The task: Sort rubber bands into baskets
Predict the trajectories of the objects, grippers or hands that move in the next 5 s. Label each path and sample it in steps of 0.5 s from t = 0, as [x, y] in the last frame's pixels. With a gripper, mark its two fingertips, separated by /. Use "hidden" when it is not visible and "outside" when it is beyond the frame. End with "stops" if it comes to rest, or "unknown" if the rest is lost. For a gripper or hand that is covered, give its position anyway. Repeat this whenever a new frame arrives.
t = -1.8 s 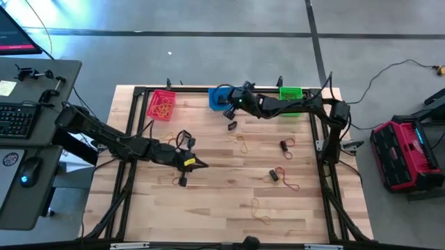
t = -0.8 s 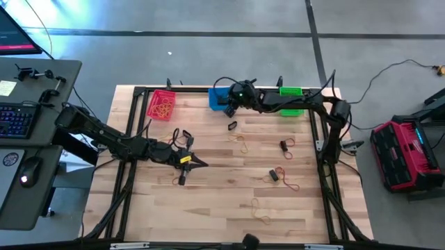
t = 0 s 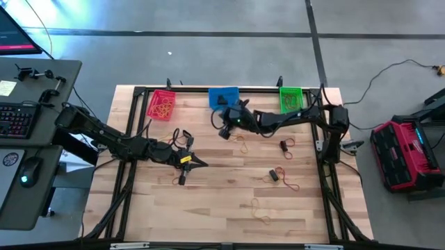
wide black rubber band: [284, 146] [284, 146] hidden hidden hidden hidden hidden hidden hidden [227, 123] [224, 115]
robot's left gripper: [208, 166]/[208, 166] [208, 166]/[208, 166] [208, 166]/[208, 166] [208, 161]/[208, 161] [208, 162]/[208, 162] [208, 158]/[208, 158] [203, 160]/[203, 160] stops
robot's right gripper: [220, 115]/[220, 115] [216, 122]/[216, 122] [228, 141]/[228, 141] [259, 154]/[259, 154] [278, 149]/[285, 146] [281, 148]/[288, 145] [283, 144]/[283, 144] [271, 139]/[271, 139] [240, 136]/[240, 136] [230, 127]/[230, 127] [223, 106]/[223, 106]

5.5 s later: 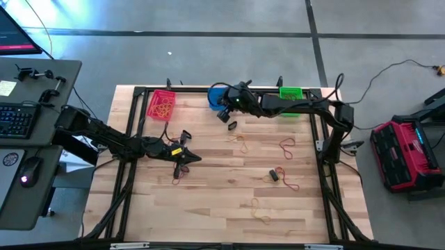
robot's right gripper: [221, 98]/[221, 98] [225, 99]/[225, 99] [228, 97]/[228, 97] [230, 96]/[231, 95] [233, 97]/[233, 97] [236, 120]/[236, 120] [254, 157]/[254, 157] [285, 152]/[287, 150] [282, 147]/[287, 144] [282, 151]/[286, 149] [283, 150]/[284, 150]

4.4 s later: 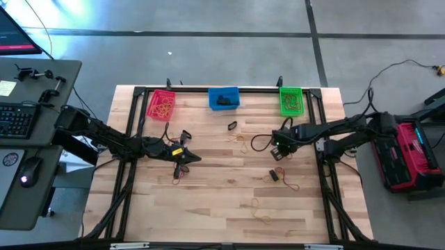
robot's right gripper: [282, 151]/[286, 149] [282, 151]/[285, 149] [280, 145]/[280, 145] [275, 131]/[275, 131] [280, 110]/[280, 110] [291, 97]/[291, 97] [293, 99]/[293, 99] [293, 102]/[293, 102] [291, 102]/[295, 102] [278, 97]/[279, 97] [255, 105]/[256, 105]

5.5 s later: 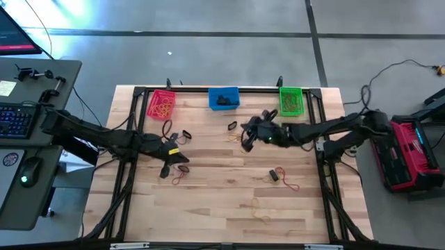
robot's left gripper: [189, 161]/[189, 161] [170, 155]/[170, 156] [162, 154]/[164, 157] [158, 151]/[161, 155] [160, 153]/[162, 156] [161, 153]/[161, 153] [167, 143]/[167, 143] [168, 115]/[168, 115] [159, 97]/[159, 97] [160, 102]/[160, 102] [162, 106]/[162, 106]
robot's right gripper: [241, 125]/[241, 125] [233, 139]/[233, 139] stops

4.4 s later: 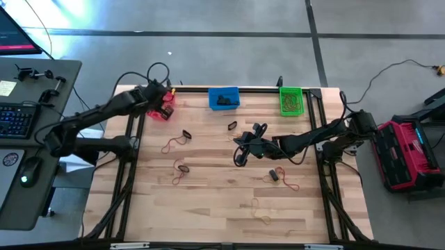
robot's left gripper: [160, 100]/[160, 100] [161, 105]/[161, 105] [163, 111]/[165, 112] [161, 107]/[164, 110] [171, 108]/[174, 113] [185, 131]/[185, 135] [187, 137]/[186, 142] [188, 132]/[188, 140] [187, 133]/[187, 140] [190, 132]/[190, 133] [209, 111]/[209, 111]
robot's right gripper: [234, 140]/[234, 140] [234, 140]/[234, 140] [233, 140]/[233, 140] [233, 139]/[233, 139] [228, 139]/[228, 139] [225, 145]/[225, 145] [225, 154]/[225, 154] stops

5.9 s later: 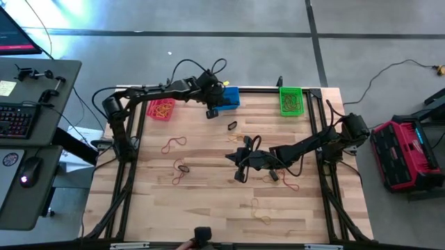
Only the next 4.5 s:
robot's left gripper: [219, 101]/[220, 103] [221, 101]/[221, 101] [210, 107]/[210, 107] [201, 131]/[201, 131] [201, 146]/[201, 146] [208, 153]/[208, 153] [218, 171]/[218, 171] [215, 172]/[215, 172] [205, 164]/[205, 164] [201, 159]/[201, 159]
robot's right gripper: [226, 156]/[226, 156] [226, 157]/[226, 157] [221, 156]/[221, 156] [216, 159]/[216, 159] [216, 159]/[216, 159] [228, 162]/[228, 162] [235, 158]/[235, 158] [239, 145]/[239, 145] [240, 142]/[242, 140] [241, 139]/[245, 135]

